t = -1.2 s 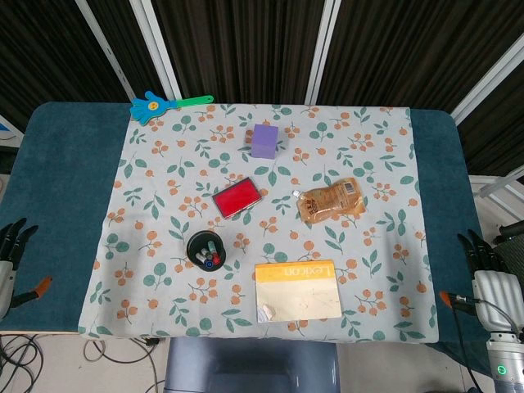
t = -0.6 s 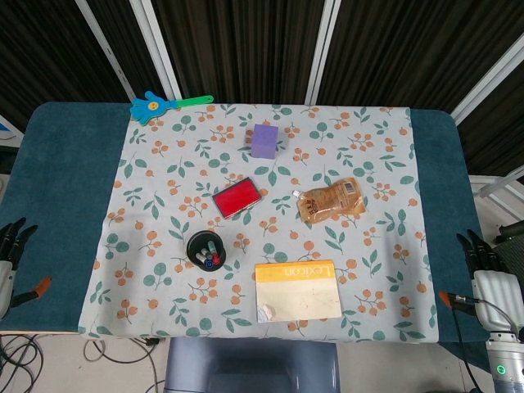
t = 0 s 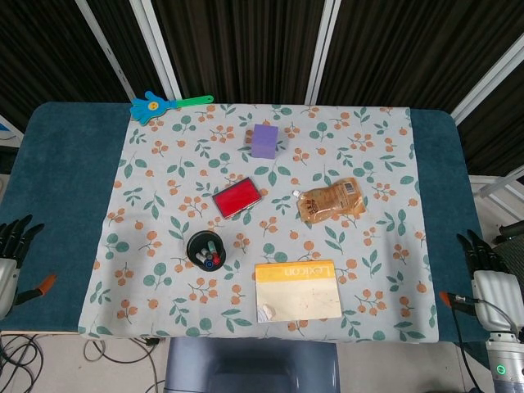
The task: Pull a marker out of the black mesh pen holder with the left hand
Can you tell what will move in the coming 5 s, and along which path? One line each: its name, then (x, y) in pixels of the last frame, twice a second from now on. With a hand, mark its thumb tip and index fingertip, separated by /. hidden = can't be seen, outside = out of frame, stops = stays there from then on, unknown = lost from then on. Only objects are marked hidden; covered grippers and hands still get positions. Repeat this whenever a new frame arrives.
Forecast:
white marker with black cap: (206, 254) (206, 254) (206, 254) (206, 254) (206, 254) (206, 254) (207, 253) (206, 252) (206, 252) (203, 248) (182, 228)
left robot hand: (55, 276)/(43, 225) (88, 258)/(87, 214) (149, 254)/(161, 221) (184, 255)/(196, 227) (197, 258)/(206, 235) (201, 261)/(211, 244) (205, 260)/(212, 248) (205, 260)/(210, 251) (204, 259)/(210, 251) (201, 252)/(205, 245) (176, 235)/(181, 227)

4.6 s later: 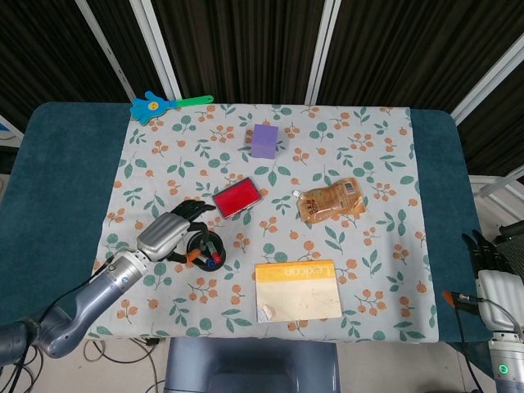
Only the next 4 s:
white marker with black cap: (202, 246) (177, 223) (154, 221) (166, 219) (181, 219) (180, 228) (180, 247) (180, 255) (180, 255)
left robot hand: (200, 251)/(204, 243) (170, 231)/(175, 223) (148, 227)/(152, 219) (162, 223)/(166, 216) (179, 223)/(183, 215) (178, 229)/(182, 218) (150, 235)/(159, 210) (105, 257)/(111, 216) (76, 275)/(75, 228)

